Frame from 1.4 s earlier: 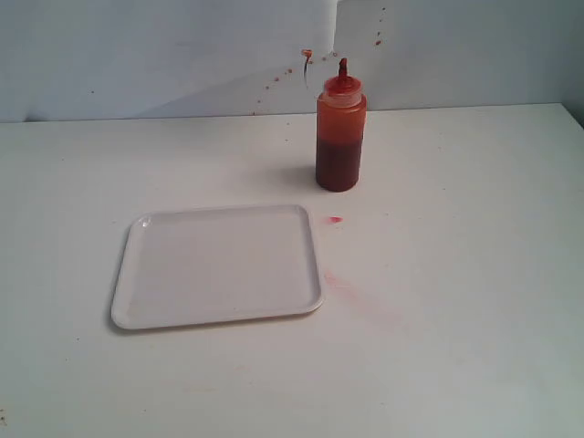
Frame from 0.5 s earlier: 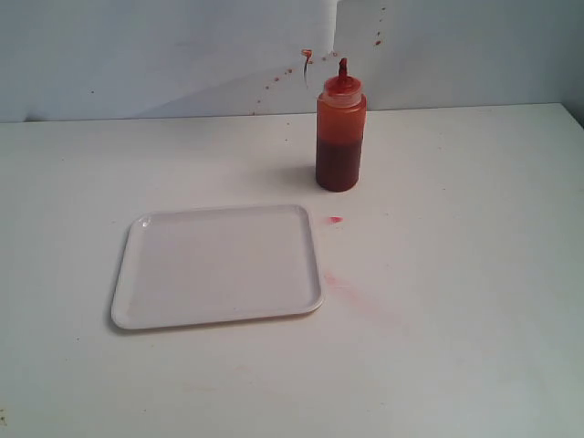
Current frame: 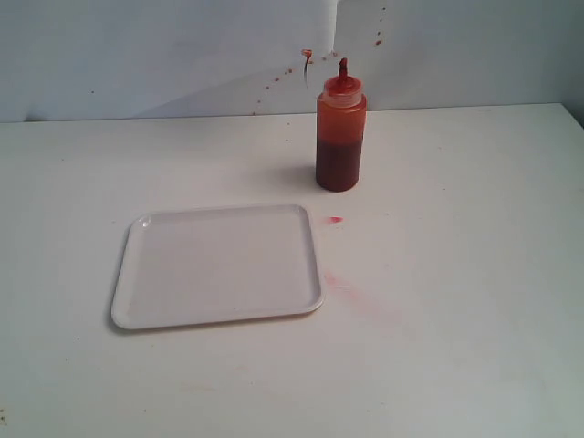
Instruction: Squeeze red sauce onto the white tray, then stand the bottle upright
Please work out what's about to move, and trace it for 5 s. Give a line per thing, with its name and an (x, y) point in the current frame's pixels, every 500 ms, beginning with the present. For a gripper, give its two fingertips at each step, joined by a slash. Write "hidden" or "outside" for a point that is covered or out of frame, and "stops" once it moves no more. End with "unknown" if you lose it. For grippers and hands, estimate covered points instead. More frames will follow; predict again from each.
robot's left gripper: outside outside outside (73, 107)/(73, 107) (177, 204)/(177, 204) (265, 132)/(283, 147) (266, 157)/(312, 177) (315, 154)/(360, 181) (317, 151)/(367, 168) (317, 154)/(367, 174) (317, 149)/(367, 167)

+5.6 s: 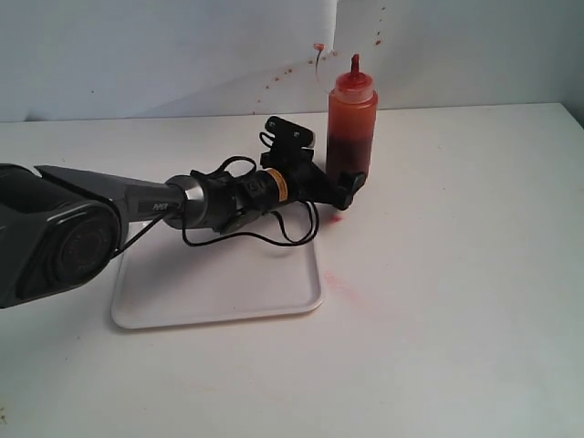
robot's left gripper: (317, 157)/(367, 180) (314, 150)/(361, 176) (341, 176)/(373, 209) (261, 139)/(287, 161) (260, 114)/(287, 146) (308, 143)/(322, 178) (319, 147)/(338, 183) (319, 147)/(336, 177) (250, 117)/(260, 130) outside outside

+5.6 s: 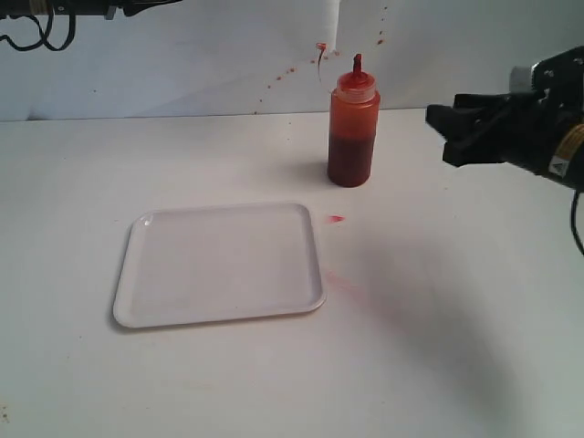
red sauce squeeze bottle: (352, 130) (352, 130) (352, 130) (348, 132) (335, 131) (273, 99) (271, 73) (276, 69) (266, 84) (262, 85) (255, 86)
robot's left gripper: outside (189, 9)/(189, 9) (192, 21)/(192, 21) (192, 21)/(192, 21) (168, 19)/(168, 19) (170, 62)/(178, 67) (214, 63)/(232, 80) (238, 91)/(252, 120) (253, 93)/(264, 127) (269, 78)/(282, 108) (276, 78)/(289, 108)
robot's right gripper: (428, 115)/(451, 105) (353, 180)/(393, 148) (326, 166)/(368, 136) (327, 175)/(354, 152) (312, 180)/(335, 154) (245, 158)/(266, 126) (237, 135)/(264, 111) (246, 134)/(274, 111) (241, 152)/(265, 125) (236, 152)/(260, 126) (229, 156)/(252, 128)

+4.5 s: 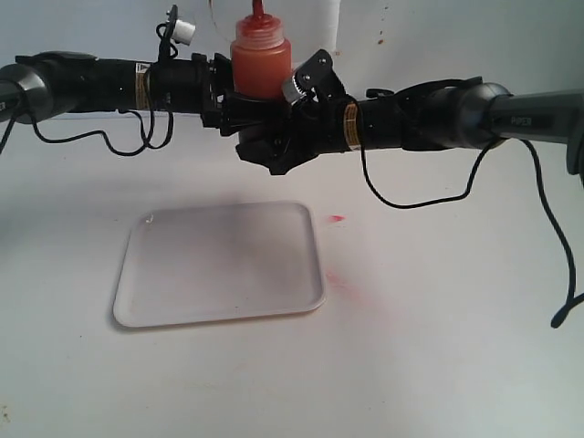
red sauce squeeze bottle: (262, 85) (255, 86) (255, 88) (241, 96) (189, 66) (141, 20) (133, 5) (148, 8) (213, 46) (246, 78) (136, 68)
robot's left gripper: (269, 78)/(282, 108) (276, 78)/(289, 108) (282, 86)/(289, 106) (270, 95)/(277, 117) (203, 57)/(213, 78) outside outside outside outside (256, 66)/(280, 109) (132, 36)/(134, 95)
robot's right gripper: (236, 152)/(260, 126) (229, 156)/(252, 128) (228, 153)/(252, 126) (214, 160)/(249, 117) (247, 140)/(281, 97) (323, 96)/(360, 74) (331, 92)/(366, 72) stops

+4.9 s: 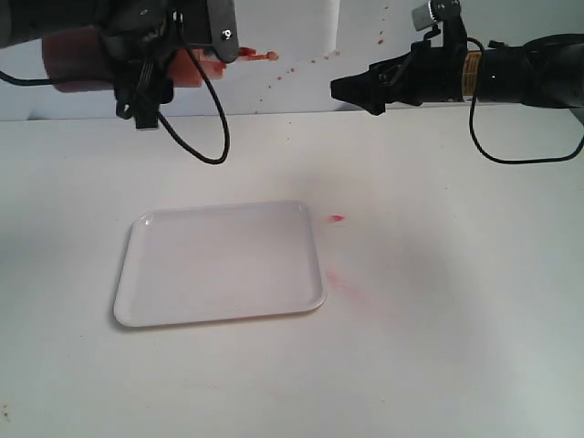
red sauce squeeze bottle: (137, 60) (130, 101) (113, 109) (124, 123) (139, 133) (143, 131) (148, 122) (151, 118) stops
robot's left gripper: (147, 35)/(154, 93) (159, 75)/(136, 131) (135, 90)/(94, 133) (145, 107)/(100, 143) (158, 105)/(112, 138) (160, 102)/(114, 134) (166, 90)/(119, 122) (169, 85)/(122, 116) stops
robot's right gripper: (330, 90)/(366, 73) (330, 90)/(366, 73) (327, 91)/(361, 74) (318, 88)/(338, 71) (298, 79)/(318, 79) (296, 88)/(319, 94) (261, 76)/(262, 76) (220, 47)/(220, 46) (163, 66)/(202, 22) (118, 55)/(168, 7) (165, 47)/(193, 21)

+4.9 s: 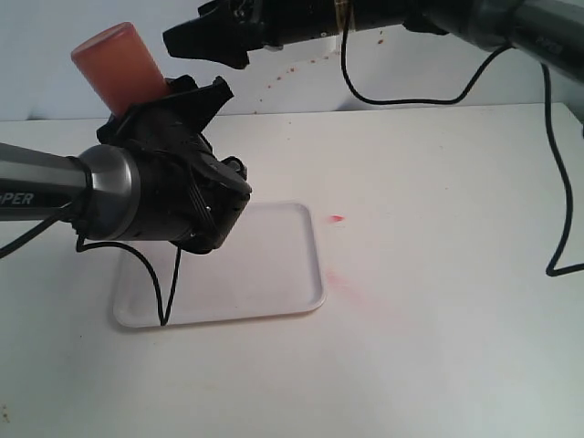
red sauce squeeze bottle: (151, 118) (154, 118) (162, 110) (169, 105) (174, 109) (180, 113) (185, 115) (188, 115) (193, 119) (200, 122) (207, 125)
robot's left gripper: (169, 85)/(123, 116) (174, 85)/(127, 116) (177, 75)/(130, 106) (196, 75)/(149, 104) (215, 83)/(166, 110) (216, 87)/(167, 115) (208, 84)/(160, 112) (209, 82)/(160, 110) (218, 88)/(170, 114) (234, 94)/(186, 119) (234, 95)/(186, 119)
robot's right gripper: (163, 46)/(194, 20) (159, 40)/(185, 21) (161, 31)/(192, 14) (161, 30)/(192, 14) (154, 40)/(181, 24) (163, 34)/(176, 28) (165, 32)/(178, 27) (241, 4)/(264, 5) (276, 0)/outside (236, 47)/(251, 45) (218, 53)/(234, 50)

